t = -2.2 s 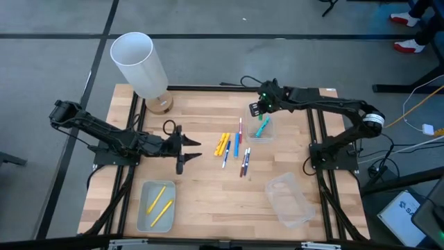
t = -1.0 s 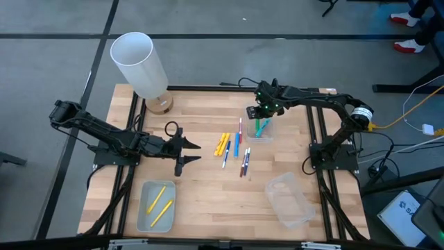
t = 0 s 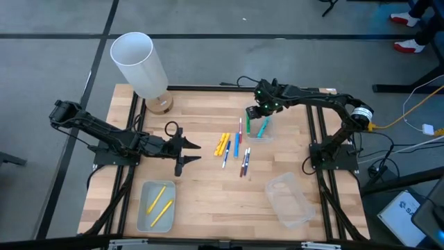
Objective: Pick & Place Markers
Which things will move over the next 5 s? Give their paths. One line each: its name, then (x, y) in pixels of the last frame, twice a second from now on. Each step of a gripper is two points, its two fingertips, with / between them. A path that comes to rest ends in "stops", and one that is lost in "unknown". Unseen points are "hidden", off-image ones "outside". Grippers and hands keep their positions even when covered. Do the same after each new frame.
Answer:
robot's left gripper: (201, 148)/(201, 157) (201, 148)/(201, 157) (201, 148)/(201, 157) (206, 148)/(207, 157) (215, 142)/(218, 149) (220, 136)/(224, 143) (217, 135)/(222, 141) (217, 140)/(221, 146) (215, 141)/(218, 145) (214, 140)/(215, 142) (212, 136)/(214, 138)
robot's right gripper: (253, 115)/(257, 114) (253, 109)/(257, 107) (259, 118)/(262, 114) (261, 131)/(262, 125) (269, 145)/(268, 139) (275, 158)/(273, 152) (275, 158)/(273, 152) (275, 158)/(272, 152) (274, 158)/(272, 152) (273, 159)/(271, 153) (271, 160)/(269, 154)

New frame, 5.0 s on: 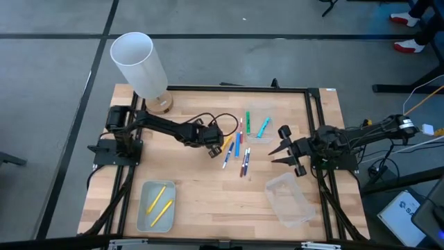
thick yellow marker: (221, 142) (216, 135) (232, 142) (235, 147) (233, 144) (230, 141) (231, 141) (232, 142) (233, 142) (236, 141) (238, 139)
robot's left gripper: (212, 136)/(214, 138) (216, 133)/(217, 136) (232, 142)/(232, 144) (235, 146)/(235, 149) (235, 146)/(235, 149) (228, 139)/(228, 142) (234, 146)/(235, 149) (235, 144)/(235, 148) (233, 141)/(234, 147) (220, 138)/(220, 145) (201, 129)/(204, 134)
robot's right gripper: (271, 160)/(269, 154) (262, 152)/(261, 146) (258, 151)/(257, 144) (243, 142)/(243, 136) (234, 146)/(233, 140) (234, 146)/(233, 140) (235, 147)/(234, 141) (235, 146)/(234, 141) (234, 144)/(233, 140) (233, 144)/(233, 141) (233, 140)/(234, 137)

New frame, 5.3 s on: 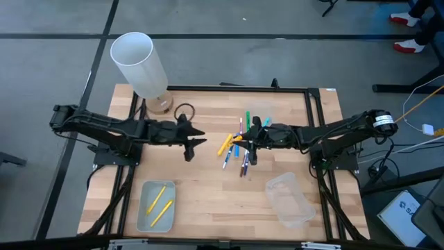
thick yellow marker: (240, 138) (246, 132) (252, 125) (258, 120) (261, 117) (260, 113) hidden hidden (261, 114) (260, 116) (259, 118)
robot's left gripper: (205, 134)/(207, 139) (203, 140)/(204, 146) (201, 156)/(199, 162) (200, 155)/(200, 161) stops
robot's right gripper: (233, 141)/(234, 138) (235, 136)/(236, 133) (245, 125)/(247, 123) (253, 119)/(255, 117) (255, 115)/(258, 114) (253, 113)/(255, 111) (258, 106)/(260, 104) (262, 105)/(264, 104) (259, 109)/(261, 108) stops

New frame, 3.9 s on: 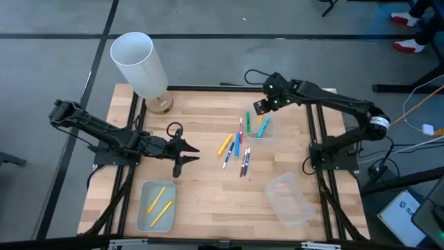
thick yellow marker: (261, 114) (260, 116) (259, 117) (258, 119) (257, 121) (255, 122) stops
robot's left gripper: (200, 152)/(200, 158) (200, 152)/(200, 158) (200, 152)/(200, 158) (200, 152)/(200, 158) (200, 152)/(200, 158) (199, 152)/(199, 158) (199, 152)/(199, 158) (199, 152)/(199, 158) (199, 150)/(200, 156) (200, 145)/(201, 151) (203, 140)/(204, 145)
robot's right gripper: (260, 108)/(262, 107) (257, 113)/(259, 112) (257, 112)/(260, 111) (257, 111)/(259, 110) (256, 115)/(258, 115) (255, 116)/(259, 116) (256, 116)/(260, 114) (259, 113)/(262, 108) (261, 138)/(262, 131) (272, 153)/(270, 145) (280, 159)/(278, 151)

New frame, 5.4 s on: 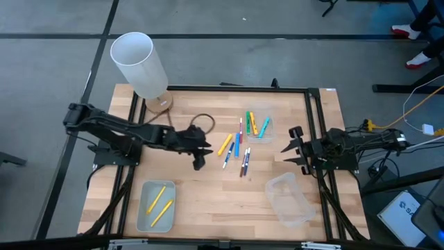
blue and white pen: (228, 155) (228, 155) (228, 155) (228, 155) (228, 155) (228, 155) (229, 155) (227, 155) (225, 154) (223, 153) (220, 152)
robot's left gripper: (211, 146)/(213, 151) (221, 142)/(223, 147) (221, 139)/(224, 144) (225, 142)/(227, 147) (224, 143)/(226, 147) (221, 144)/(224, 148) (221, 144)/(222, 146) (216, 137)/(217, 139) (215, 132)/(216, 135) (225, 139)/(226, 142) (228, 146)/(228, 148)
robot's right gripper: (283, 161)/(280, 153) (283, 163)/(281, 155) (282, 161)/(280, 153) (280, 154)/(279, 147) (280, 154)/(279, 147) (280, 153)/(278, 146) (280, 153)/(278, 146) (280, 153)/(278, 146) (282, 151)/(280, 144) (281, 142)/(280, 136) (276, 141)/(275, 135)

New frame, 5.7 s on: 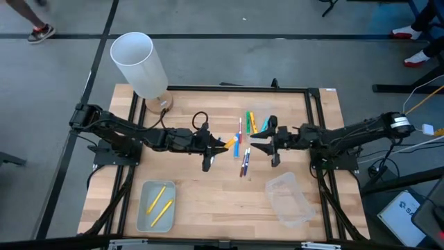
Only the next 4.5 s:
thick yellow marker: (228, 146) (228, 145) (228, 146) (228, 146) (234, 143) (245, 132) (256, 119) (262, 112) (268, 106) (271, 106)
robot's left gripper: (228, 146)/(228, 148) (229, 144)/(229, 147) (228, 145)/(229, 148) (228, 145)/(228, 149) (227, 150)/(227, 157) (219, 154)/(219, 162) (216, 166)/(215, 174) (215, 171)/(213, 179) stops
robot's right gripper: (250, 144)/(250, 137) (233, 148)/(233, 141) (225, 149)/(225, 143) (225, 148)/(225, 145) (229, 147)/(230, 144) (238, 137)/(239, 134) (249, 118)/(251, 116) (256, 109)/(259, 107) (260, 107)/(263, 105) (263, 107)/(266, 106)

